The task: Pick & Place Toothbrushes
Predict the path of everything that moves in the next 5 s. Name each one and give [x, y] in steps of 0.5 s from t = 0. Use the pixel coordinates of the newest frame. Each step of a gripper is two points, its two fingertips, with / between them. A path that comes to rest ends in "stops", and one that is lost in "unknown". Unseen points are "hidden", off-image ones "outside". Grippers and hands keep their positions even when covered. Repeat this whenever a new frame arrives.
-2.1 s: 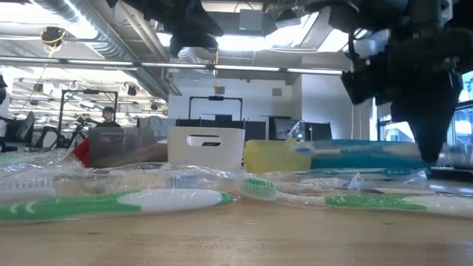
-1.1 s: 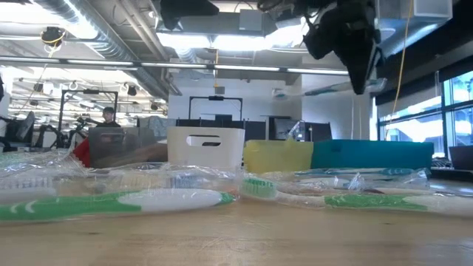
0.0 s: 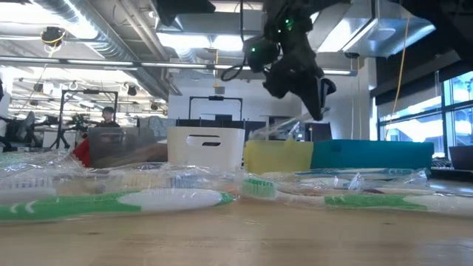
blue wrapped toothbrush: [288, 123] [281, 130] [280, 135] [280, 140] stops
robot's left gripper: [214, 9]/outside [213, 7]/outside [211, 1]/outside outside outside outside [205, 3]/outside [203, 6]/outside [204, 9]/outside [206, 8]/outside [210, 3]/outside
robot's right gripper: [318, 119]/[319, 120] [306, 129]/[308, 129] [300, 130]/[302, 131] [295, 132]/[298, 132] [293, 130]/[301, 133] [296, 95]/[306, 99] [309, 34]/[314, 41] [352, 46]/[348, 49] [460, 82]/[448, 82] outside outside

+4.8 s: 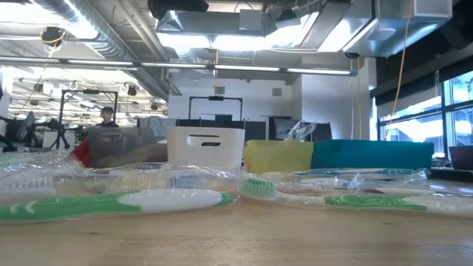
green wrapped toothbrush: hidden hidden hidden hidden hidden hidden hidden hidden hidden [430, 95] [421, 90]
robot's left gripper: [207, 7]/outside outside outside outside outside outside outside [220, 6]/outside [217, 11]/outside outside outside
robot's right gripper: outside outside outside outside outside outside outside outside outside outside [414, 99]/[415, 99]

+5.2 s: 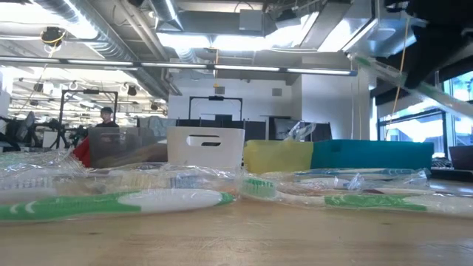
green wrapped toothbrush: [415, 87] [375, 64] [350, 87] [348, 117] [347, 142] [347, 143] hidden hidden hidden hidden hidden
robot's right gripper: [406, 87]/[407, 87] [363, 62]/[363, 62] [342, 86]/[342, 87] [344, 124]/[344, 124] [349, 148]/[350, 148] [347, 148]/[348, 148] [341, 146]/[348, 148] [359, 114]/[367, 122] [443, 92]/[443, 105] outside outside

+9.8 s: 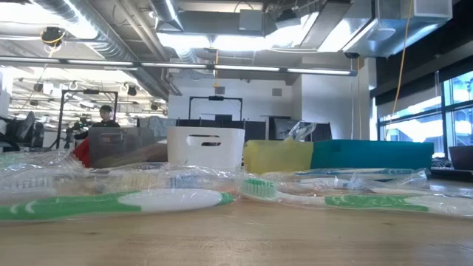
red wrapped toothbrush: hidden hidden hidden hidden hidden hidden hidden hidden hidden [180, 21] [171, 47]
robot's left gripper: outside outside outside outside outside outside outside outside outside outside [181, 42]/[181, 41]

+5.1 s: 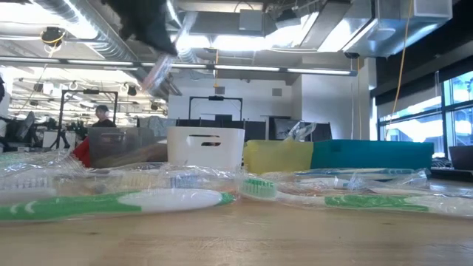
red wrapped toothbrush: [169, 55] [155, 83] [146, 113] [140, 132] [136, 142] [134, 149] stops
robot's left gripper: [176, 57]/[176, 56] [160, 87]/[161, 87] [153, 116]/[154, 116] [150, 133]/[151, 133] [147, 140]/[150, 140] [147, 140]/[153, 141] [151, 123]/[159, 123] [131, 92]/[135, 84] [143, 66]/[139, 54] [188, 15]/outside [193, 17]/outside
robot's right gripper: outside outside outside outside outside outside outside outside outside outside outside/[471, 27]

